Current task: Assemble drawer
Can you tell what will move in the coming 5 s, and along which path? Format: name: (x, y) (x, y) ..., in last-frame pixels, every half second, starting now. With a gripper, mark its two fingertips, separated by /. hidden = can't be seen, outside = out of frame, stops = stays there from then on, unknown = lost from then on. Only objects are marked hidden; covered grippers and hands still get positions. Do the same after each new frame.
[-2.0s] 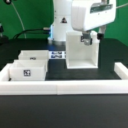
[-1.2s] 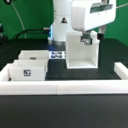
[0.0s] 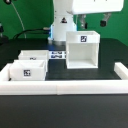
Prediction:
tall white drawer housing: (82, 49) (82, 49) (82, 49) (82, 49) (82, 49) (82, 49) (82, 49) (82, 50) (85, 54) (88, 58) (90, 61)
gripper: (86, 28)/(102, 26) (83, 25)/(100, 24) (85, 25)/(104, 25) (87, 29)/(105, 29) (87, 35)/(104, 35) (89, 37)/(102, 37) (95, 37)/(96, 37) (95, 37)/(96, 37) (96, 39)/(97, 39) (102, 43)/(103, 43) (107, 47)/(108, 47)

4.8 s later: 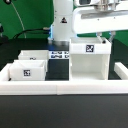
tall white drawer housing: (90, 60) (92, 62) (90, 60) (91, 59) (95, 58) (99, 57) (103, 56) (106, 56) (107, 58) (109, 60) (110, 61)
gripper: (105, 45)/(106, 45) (108, 47)/(109, 47) (109, 46)/(110, 46) (111, 46)/(112, 46) (113, 45)/(114, 45) (115, 45)/(116, 45) (115, 45)/(116, 46) (116, 46)/(116, 46) (120, 48)/(120, 48) (123, 51)/(123, 51) (125, 52)/(125, 52)

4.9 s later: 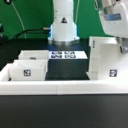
gripper: (124, 52)/(125, 52) (126, 52)/(126, 52) (124, 51)/outside (121, 50)/outside (112, 34)/(126, 33) (104, 33)/(122, 32) (87, 35)/(111, 33) (80, 37)/(105, 33) (56, 41)/(79, 39) (42, 44)/(65, 42) (41, 48)/(63, 47)

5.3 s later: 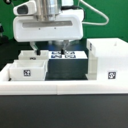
white drawer with knob: (28, 71) (28, 71) (28, 71) (28, 71) (29, 71) (29, 71) (31, 71) (31, 70) (36, 66) (42, 67) (47, 68)
gripper: (40, 54)/(61, 53) (36, 59)/(56, 59) (35, 61)/(55, 61) (37, 67)/(56, 66) (37, 70)/(57, 70) (41, 70)/(54, 70) (47, 70)/(48, 70) (47, 70)/(48, 70) (52, 62)/(53, 62) (52, 61)/(53, 61) (55, 65)/(56, 64)

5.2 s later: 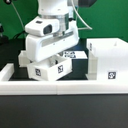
white drawer with knob: (50, 68) (54, 69) (59, 69) (58, 69) (60, 69) (62, 71) (65, 72) (70, 73) (72, 74) (75, 74) (77, 74)
gripper: (55, 65)/(56, 64) (54, 65)/(54, 65) (53, 66)/(53, 66) (52, 66)/(52, 66) (53, 67)/(53, 66) (54, 67)/(54, 67) (58, 68)/(58, 68) (58, 68)/(58, 68) (62, 71)/(62, 71) (62, 72)/(62, 72) (65, 72)/(64, 71)

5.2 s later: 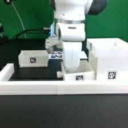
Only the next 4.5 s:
white drawer with knob: (78, 74) (77, 74) (76, 75) (79, 75) (82, 74) (86, 74) stops
gripper: (66, 72)/(66, 71) (66, 72)/(66, 71) (66, 72)/(65, 71) (67, 72)/(67, 71) (72, 72)/(71, 71) (74, 72)/(74, 71) (75, 72)/(75, 70) (78, 64)/(76, 58) (63, 61)/(62, 55) (52, 69)/(51, 61)

